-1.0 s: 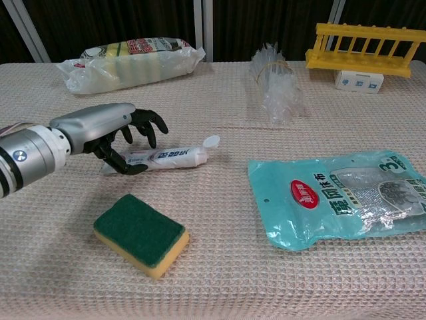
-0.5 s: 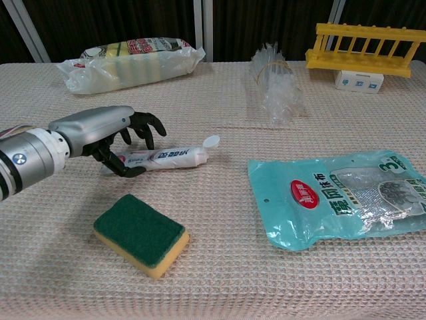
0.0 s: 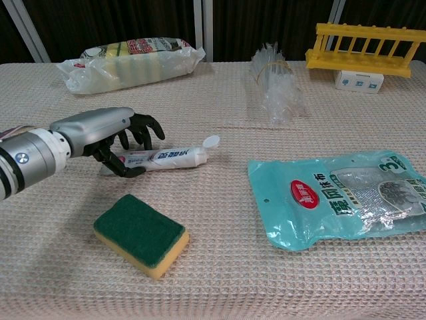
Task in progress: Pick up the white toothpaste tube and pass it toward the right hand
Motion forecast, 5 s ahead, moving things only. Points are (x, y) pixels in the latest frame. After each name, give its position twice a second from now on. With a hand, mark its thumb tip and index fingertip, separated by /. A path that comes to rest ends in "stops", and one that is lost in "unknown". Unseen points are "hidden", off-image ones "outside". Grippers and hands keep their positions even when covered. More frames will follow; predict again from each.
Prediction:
white toothpaste tube: (158, 159) (158, 158) (158, 154) (168, 142) (186, 105) (222, 91) (238, 57) (239, 41) (235, 33) (238, 21) (236, 19)
left robot hand: (144, 169)/(163, 139) (148, 169)/(157, 149) (147, 165)/(155, 146) (157, 150)/(161, 134) (172, 110)/(169, 98) (204, 96)/(201, 85) (221, 65)/(214, 55) (221, 49)/(213, 41) (216, 39)/(208, 31) (216, 28)/(207, 20) (215, 25)/(205, 18)

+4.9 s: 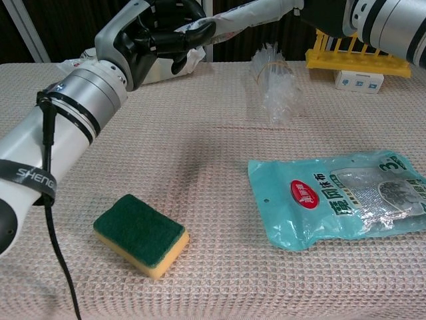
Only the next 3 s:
white toothpaste tube: (236, 19) (236, 19) (228, 22) (213, 26) (165, 37) (170, 113) (186, 126)
left robot hand: (214, 25)/(204, 18) (218, 26)/(206, 20) (224, 21)/(203, 19) (219, 19)/(191, 19) (171, 36)/(142, 32) (162, 113)/(169, 65) (67, 91)/(65, 25)
right robot hand: (303, 0)/(292, 0) (298, 0)/(285, 0) (288, 0)/(274, 0) (282, 0)/(266, 0) outside outside outside

